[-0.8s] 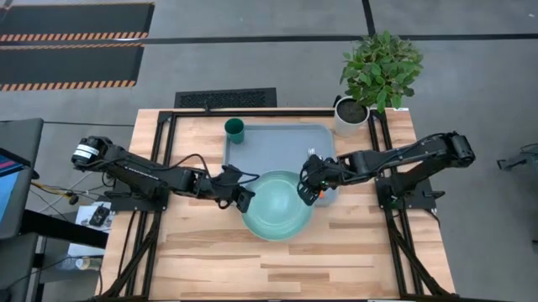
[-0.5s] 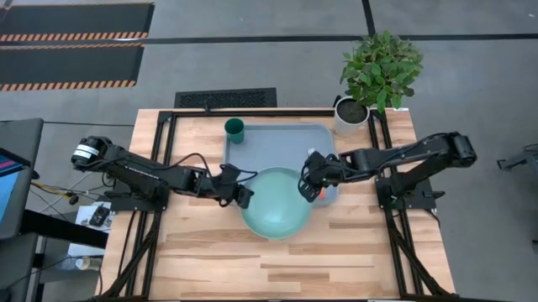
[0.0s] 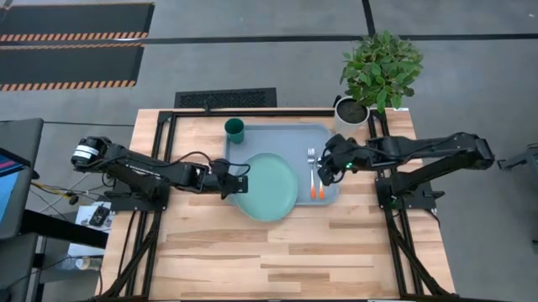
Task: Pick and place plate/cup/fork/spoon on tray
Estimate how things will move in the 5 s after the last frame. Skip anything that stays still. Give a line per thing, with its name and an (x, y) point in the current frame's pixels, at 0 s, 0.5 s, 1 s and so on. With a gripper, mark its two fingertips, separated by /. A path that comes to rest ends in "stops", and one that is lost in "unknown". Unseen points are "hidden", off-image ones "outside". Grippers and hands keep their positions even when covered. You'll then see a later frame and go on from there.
light green plate: (265, 187) (261, 182) (256, 177) (253, 174) stops
robot's left gripper: (242, 185)/(243, 185) (227, 179)/(228, 179) (227, 183)/(227, 183) (231, 179)/(231, 179) (235, 179)/(236, 179) (235, 178)/(239, 176) (234, 180)/(241, 177) (229, 180)/(236, 177) (220, 170)/(227, 168) (214, 145)/(215, 148) (205, 155)/(205, 162)
robot's right gripper: (318, 162)/(321, 159) (322, 164)/(325, 161) (321, 164)/(325, 160) (321, 164)/(325, 160) (322, 164)/(326, 160) (322, 164)/(326, 160) (322, 164)/(326, 160) (322, 164)/(325, 160) (319, 163)/(323, 160) (312, 155)/(314, 150) (334, 147)/(335, 143)

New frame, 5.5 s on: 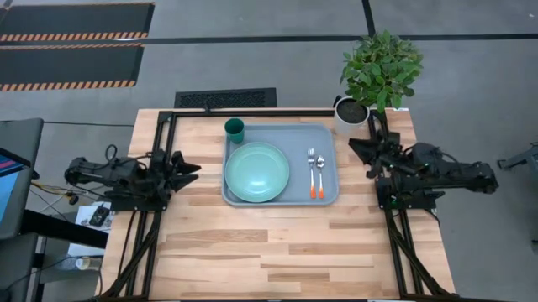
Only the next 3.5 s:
robot's left gripper: (201, 169)/(198, 177) (210, 180)/(207, 188) stops
robot's right gripper: (348, 142)/(349, 139) (338, 158)/(339, 155) stops

